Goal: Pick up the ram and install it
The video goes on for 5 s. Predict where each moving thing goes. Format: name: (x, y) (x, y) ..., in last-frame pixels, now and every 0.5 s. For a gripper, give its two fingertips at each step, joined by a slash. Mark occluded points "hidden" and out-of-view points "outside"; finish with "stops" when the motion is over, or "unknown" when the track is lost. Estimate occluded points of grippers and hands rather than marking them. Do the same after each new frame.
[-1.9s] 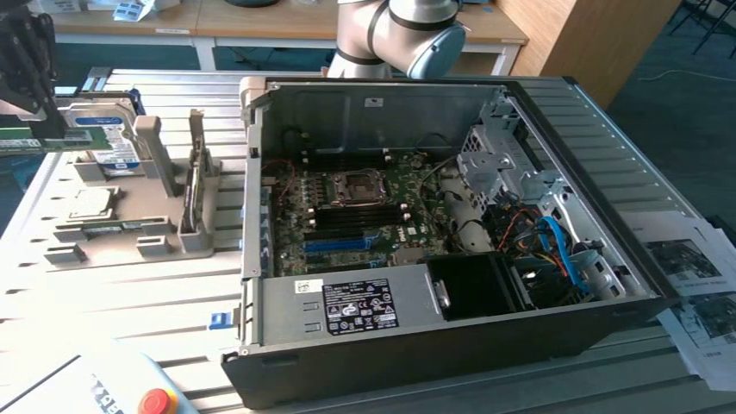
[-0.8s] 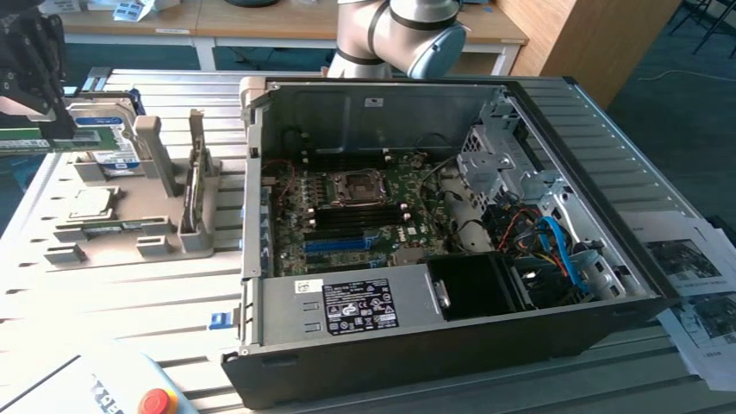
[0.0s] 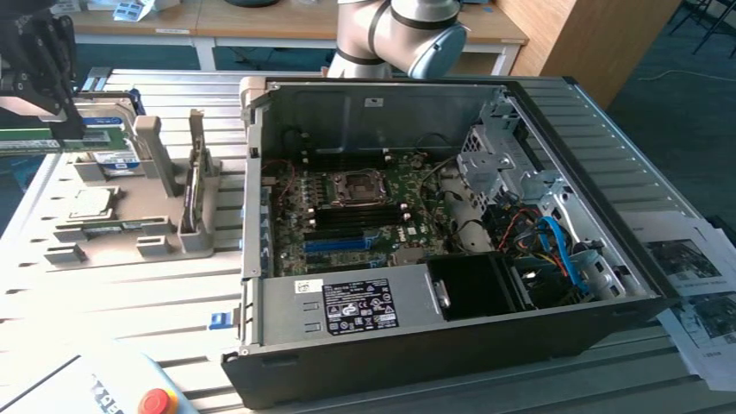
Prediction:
green RAM stick: (48, 140) (54, 140) (61, 141) (70, 141) (79, 141) (87, 142) (94, 142) (102, 143) (112, 143) (120, 143) (129, 143)
gripper: (86, 132)/(86, 133) (92, 133)/(91, 134) (98, 133)/(97, 134) (106, 134)/(105, 135) (113, 134)/(112, 135) (120, 135)/(120, 136) (128, 135)/(127, 136) (136, 136)/(135, 137) (144, 137)/(143, 138) (152, 138)/(151, 139) (160, 138)/(159, 139)

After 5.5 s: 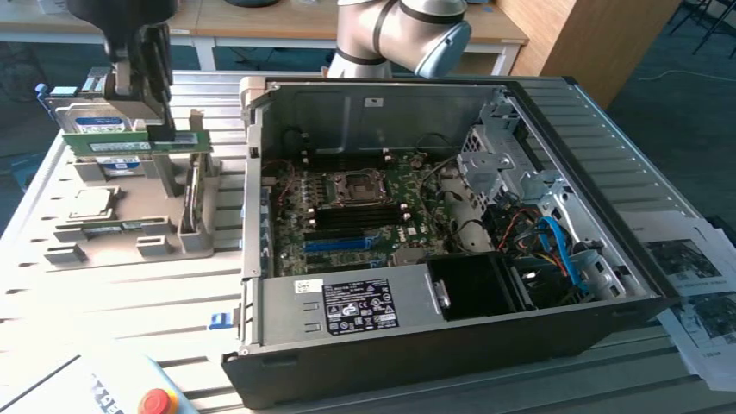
green RAM stick: (139, 144) (149, 144) (158, 144) (167, 145) (179, 145) (191, 146) (202, 147) (213, 148) (225, 148) (237, 149) (250, 149)
gripper: (168, 139)/(167, 140) (176, 140)/(175, 141) (184, 141)/(184, 142) (194, 142)/(193, 143) (203, 144)/(203, 145) (213, 145)/(212, 146) (222, 146)/(222, 147) (232, 147)/(232, 148) (244, 149)/(243, 150) (255, 150)/(255, 151) (268, 151)/(268, 152)

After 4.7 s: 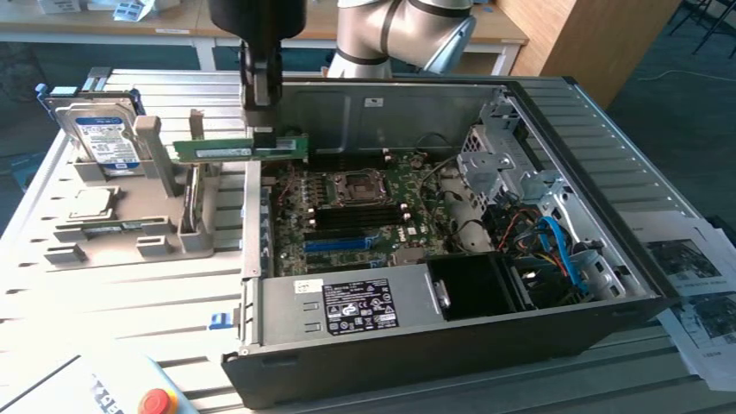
green RAM stick: (241, 149) (256, 149) (271, 150) (286, 151) (300, 152) (315, 152) (328, 152) (342, 153) (355, 153) (368, 154) (375, 154)
gripper: (260, 150)/(260, 151) (274, 152)/(274, 153) (289, 153)/(288, 154) (303, 154)/(303, 155) (317, 156)/(317, 157) (332, 157)/(332, 158) (347, 158)/(347, 159) (362, 160)/(362, 161) (376, 161)/(376, 162) (389, 161)/(389, 162) (399, 162)/(399, 163)

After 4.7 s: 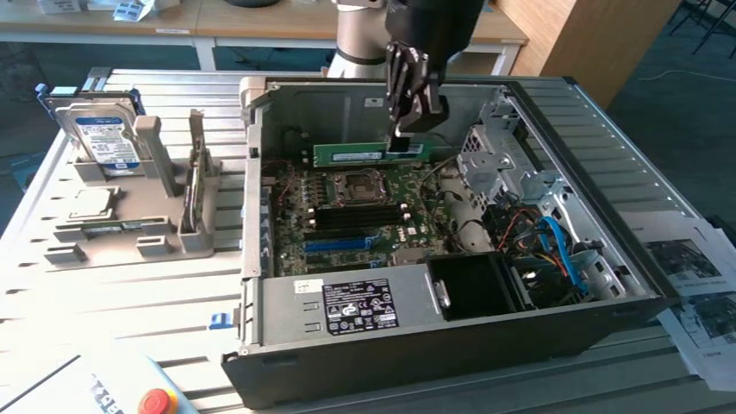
green RAM stick: (373, 154) (377, 154) (378, 153) (378, 151) (377, 147) (376, 141) (374, 135) (373, 129) (372, 132) stops
gripper: (394, 162)/(394, 163) (400, 162)/(401, 163) (400, 162)/(401, 163) (400, 160)/(400, 161) (399, 156)/(399, 157) (398, 151)/(399, 152) (398, 144)/(398, 145) (397, 139)/(397, 140) (397, 138)/(397, 139) (396, 142)/(397, 142) (396, 148)/(396, 148)

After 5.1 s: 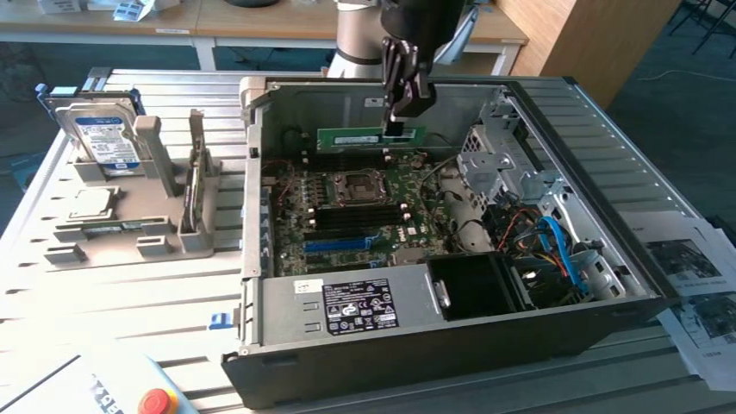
green RAM stick: (371, 138) (371, 140) (370, 142) (370, 144) (369, 147) (368, 149) (368, 152) (367, 156) (366, 161) (365, 164) (364, 167)
gripper: (395, 149)/(396, 149) (395, 152)/(395, 153) (395, 152)/(395, 153) (395, 153)/(395, 154) (395, 155)/(395, 156) (394, 159)/(394, 160) (393, 165)/(393, 166) (392, 170)/(392, 171) (391, 175)/(391, 176) (390, 180)/(391, 181) (390, 183)/(390, 184)

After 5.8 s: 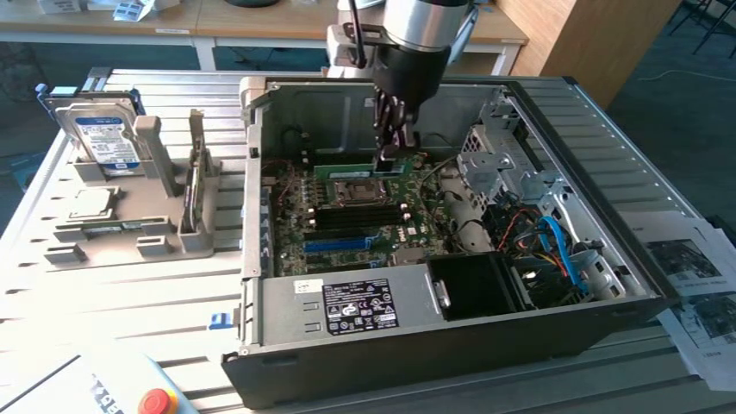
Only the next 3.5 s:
gripper: (387, 188)/(387, 189) (385, 192)/(385, 192) (383, 195)/(383, 196) (380, 199)/(380, 200) stops

